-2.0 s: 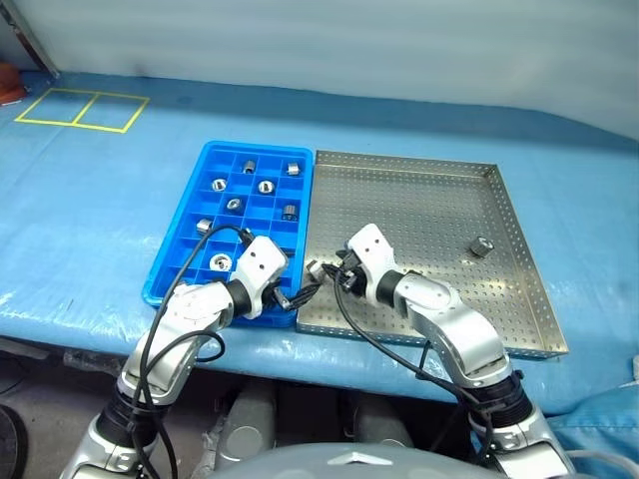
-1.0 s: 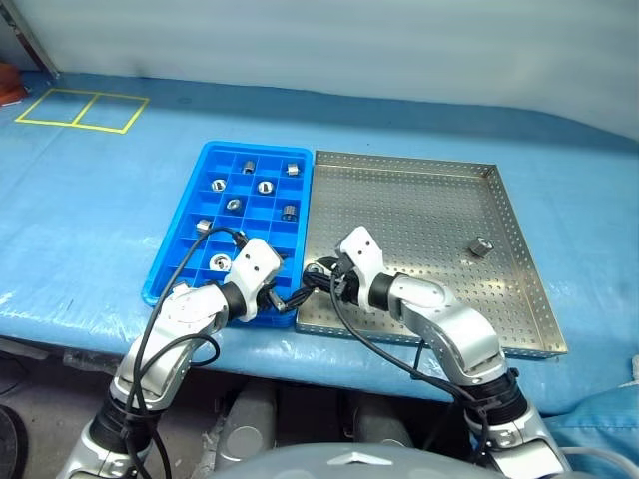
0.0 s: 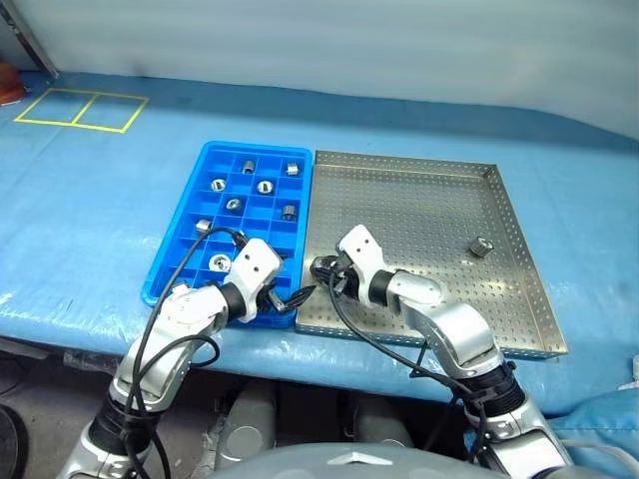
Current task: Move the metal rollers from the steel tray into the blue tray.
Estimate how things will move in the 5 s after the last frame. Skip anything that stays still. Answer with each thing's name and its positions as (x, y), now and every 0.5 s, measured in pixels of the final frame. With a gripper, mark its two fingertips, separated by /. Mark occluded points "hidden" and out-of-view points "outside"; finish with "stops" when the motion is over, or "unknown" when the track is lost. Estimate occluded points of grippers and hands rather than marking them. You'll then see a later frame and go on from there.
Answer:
metal roller: (319, 265) (298, 243) (281, 228) (292, 225) hidden (243, 238) (245, 238) (223, 247) (198, 259) (163, 277) (68, 359)
metal roller: (481, 246) (502, 260) (524, 275) (527, 276) (508, 261) (471, 239) (471, 239) (449, 231) (420, 220) (380, 212) (281, 198)
left gripper: (316, 285)/(288, 255) (289, 284)/(255, 259) (268, 283)/(229, 262) (291, 267)/(256, 244) (338, 237)/(309, 210) (360, 238)/(329, 210) (397, 260)/(370, 220) (406, 249)/(379, 212) (411, 233)/(387, 199) (411, 221)/(390, 191) (393, 203)/(370, 179)
right gripper: (310, 270)/(319, 258) (288, 248)/(297, 236) (271, 234)/(280, 221) (316, 232)/(332, 215) (408, 232)/(431, 218) (467, 245)/(489, 233) (464, 252)/(485, 238) (450, 278)/(475, 261) (434, 309)/(463, 289) (427, 335)/(462, 313) (451, 359)/(493, 341)

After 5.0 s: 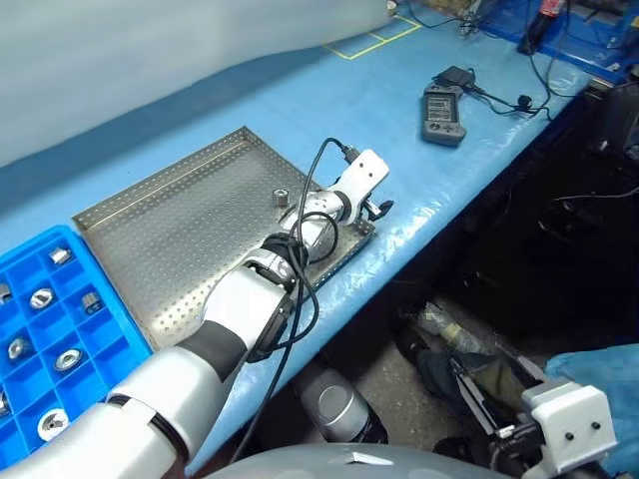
metal roller: (68, 359) (69, 361) (83, 348) (95, 337) (105, 328) (104, 330) (103, 331) (103, 332) (104, 332) (110, 327) (124, 315)
left gripper: (393, 203)/(370, 179) (378, 184)/(347, 168) (370, 182)/(339, 167) (362, 184)/(331, 168) (354, 188)/(323, 172) (348, 194)/(318, 177) (341, 201)/(313, 183) (335, 204)/(311, 187) (330, 202)/(313, 190) (334, 193)/(320, 184) (351, 174)/(336, 168)
right gripper: (451, 359)/(493, 341) (456, 372)/(501, 354) (440, 356)/(483, 340) (420, 335)/(460, 322) (405, 318)/(442, 307) (409, 321)/(445, 309) (412, 323)/(447, 311) (414, 323)/(448, 312) (414, 323)/(448, 311) (408, 317)/(442, 305) (396, 311)/(429, 296)

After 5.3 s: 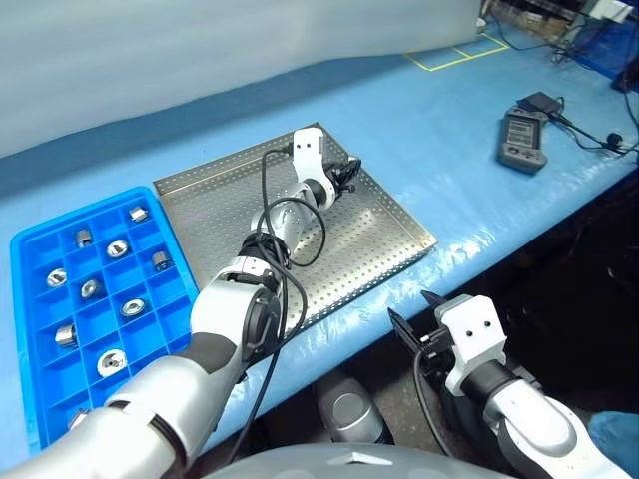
metal roller: (133, 307) (214, 265) hidden hidden hidden hidden hidden hidden hidden hidden hidden
metal roller: (351, 163) (275, 165) (256, 182) (270, 200) (285, 219) (281, 232) (283, 248) (285, 264) (284, 273) stops
left gripper: (360, 163)/(345, 158) (286, 168)/(267, 160) (267, 187)/(248, 178) (280, 206)/(263, 195) (293, 224)/(278, 213) (291, 238)/(275, 226) (293, 255)/(279, 240) (296, 272)/(283, 255) (311, 270)/(292, 241) (326, 263)/(306, 227) (334, 259)/(313, 222)
right gripper: (388, 307)/(421, 290) (358, 276)/(384, 252) (345, 269)/(368, 243) (342, 273)/(364, 247) (338, 276)/(361, 251) (338, 276)/(361, 252) (337, 276)/(360, 252) (336, 276)/(359, 252) (353, 268)/(380, 242) (372, 256)/(404, 228) (378, 252)/(411, 223)

